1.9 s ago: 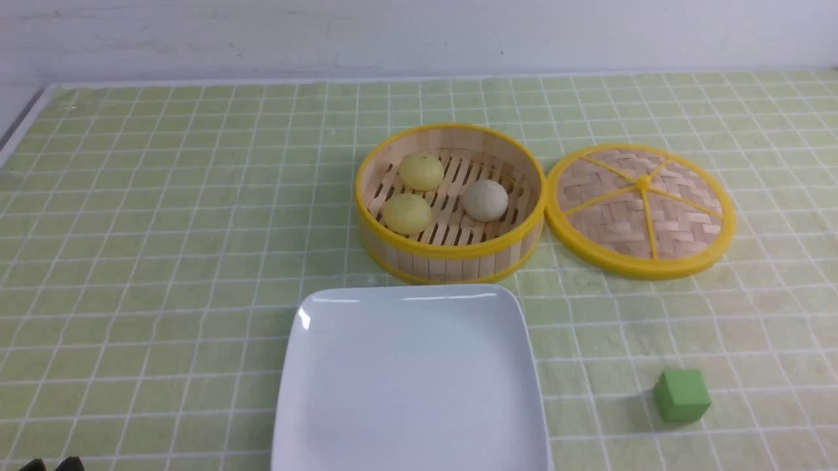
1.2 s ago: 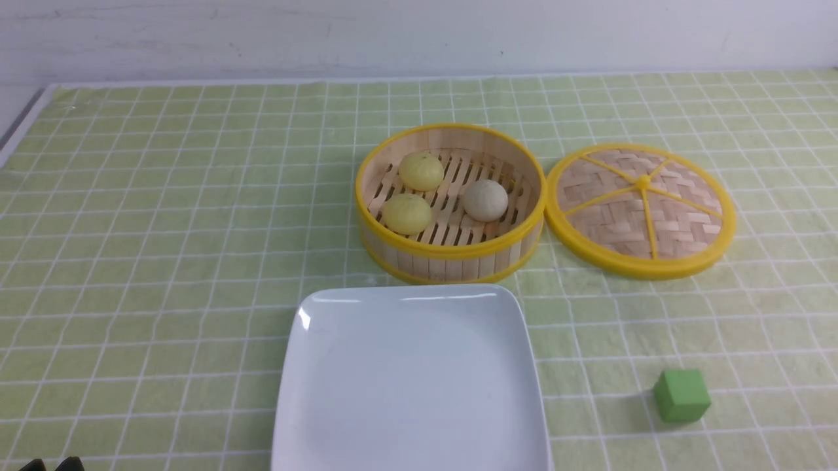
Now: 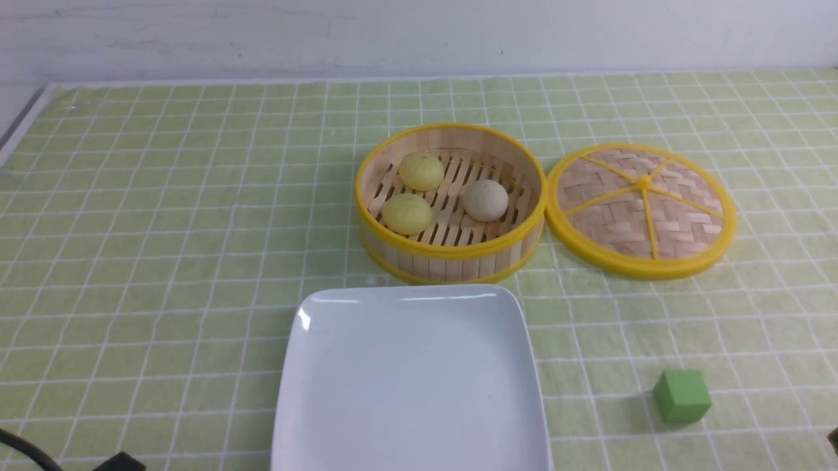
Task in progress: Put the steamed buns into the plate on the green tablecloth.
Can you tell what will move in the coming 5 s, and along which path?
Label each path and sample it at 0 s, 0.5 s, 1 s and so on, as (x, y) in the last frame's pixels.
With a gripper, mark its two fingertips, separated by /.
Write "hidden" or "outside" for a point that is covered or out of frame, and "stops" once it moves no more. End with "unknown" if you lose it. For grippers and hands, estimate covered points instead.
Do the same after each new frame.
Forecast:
white steamed bun: (484, 200) (484, 200) (484, 200) (485, 200) (483, 235) (478, 293) (474, 351) (474, 364) stops
yellow steamed bun: (407, 213) (407, 213) (407, 213) (407, 213) (407, 213) (407, 213) (407, 213) (407, 213) (407, 213) (407, 213) (400, 163)
robot's left gripper: outside/(129, 470) outside outside outside/(119, 468) (106, 468)/(128, 460) (106, 464)/(130, 456) (109, 447)/(133, 438) (261, 352)/(261, 352) (353, 216)/(370, 214) (387, 201)/(425, 200) (400, 190)/(402, 190)
robot's right gripper: outside outside (631, 322)/(638, 321) (492, 199)/(523, 190) (488, 188)/(491, 187) (471, 333)/(475, 331) (486, 293)/(530, 271) (797, 345)/(797, 345) outside (837, 434)/outside (830, 440)/(834, 438)

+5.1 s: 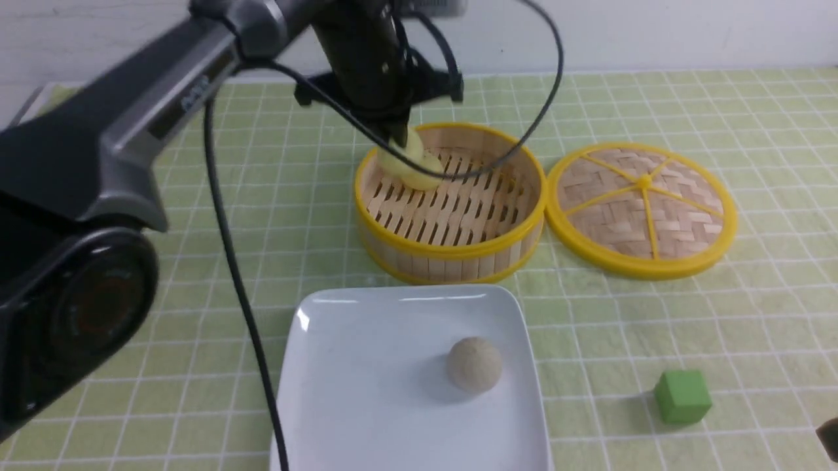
yellow steamed bun: (399, 150) (380, 239) (372, 349) (369, 392) stops
yellow steamed bun: (422, 170) (422, 170) (422, 170) (422, 170) (422, 172) (422, 172) (421, 165) (408, 242) (370, 331) stops
robot's left gripper: (396, 138)/(398, 138) (371, 230)/(374, 230) (354, 373)/(384, 373) (386, 200)/(396, 200) (420, 140)/(433, 138) (406, 179)/(432, 176) (416, 23)/(418, 22) (394, 298)/(397, 299) (372, 320)/(390, 322) (314, 279)/(374, 292) (327, 279)/(359, 287)
robot's right gripper: (830, 441)/(834, 438) (827, 441)/(832, 438) (821, 435)/(828, 430) (815, 428)/(825, 422) (812, 429)/(825, 421) (798, 430)/(812, 421) (799, 433)/(815, 423) (798, 434)/(816, 422) (807, 444)/(825, 433) outside outside

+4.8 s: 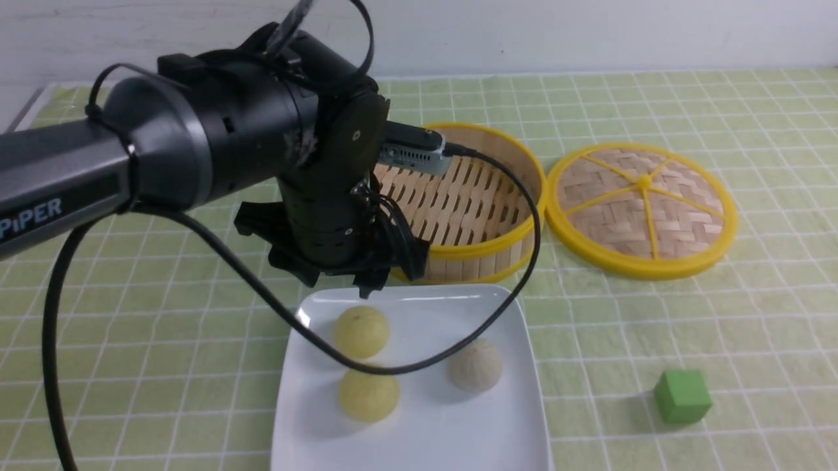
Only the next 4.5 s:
robot's left gripper: (317, 275)/(365, 286) (333, 289)/(352, 294) (332, 288)/(350, 293) (336, 251)/(337, 251) (195, 302)/(195, 302) (228, 360)/(229, 360) (212, 399)/(214, 400) (43, 445)/(48, 445) outside outside

